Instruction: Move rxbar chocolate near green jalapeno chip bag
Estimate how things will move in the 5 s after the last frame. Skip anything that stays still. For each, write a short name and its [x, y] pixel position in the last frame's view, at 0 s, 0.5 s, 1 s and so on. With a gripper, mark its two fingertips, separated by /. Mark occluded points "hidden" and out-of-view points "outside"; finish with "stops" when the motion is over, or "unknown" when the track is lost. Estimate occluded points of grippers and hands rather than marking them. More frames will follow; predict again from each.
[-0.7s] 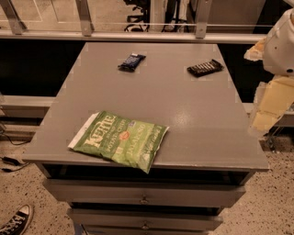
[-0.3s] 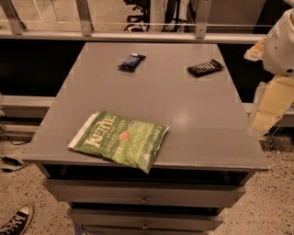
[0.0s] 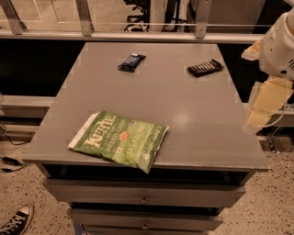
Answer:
robot gripper with yellow fingers: [248, 130]/[243, 56] [229, 111]/[238, 50] [215, 93]/[234, 45] [211, 86]/[233, 43] [209, 83]/[233, 43] [199, 78]/[227, 46] [198, 76]/[227, 49] [201, 76]/[230, 52] [204, 76]/[233, 55] [206, 72]/[224, 58] [210, 67]/[217, 59]

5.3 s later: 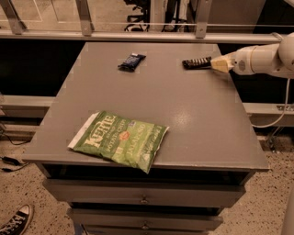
black rxbar chocolate bar: [199, 63] [194, 62] [189, 66] [184, 73] [180, 82] [176, 96] [172, 104] [170, 107] [170, 108] [170, 110] [171, 113]
robot gripper with yellow fingers: [212, 64]/[212, 60] [206, 62]/[206, 58] [200, 65]/[201, 60] [195, 69]/[196, 65] [192, 75]/[193, 70] [190, 92]/[190, 86] [187, 101]/[187, 95] [186, 105]/[185, 99] [186, 107]/[185, 101] [192, 111]/[185, 98] [210, 120]/[184, 84]

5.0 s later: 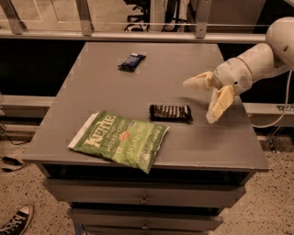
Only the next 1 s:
robot gripper with yellow fingers: [210, 120]/[184, 84] [216, 112]/[199, 73] [225, 100]/[222, 55]

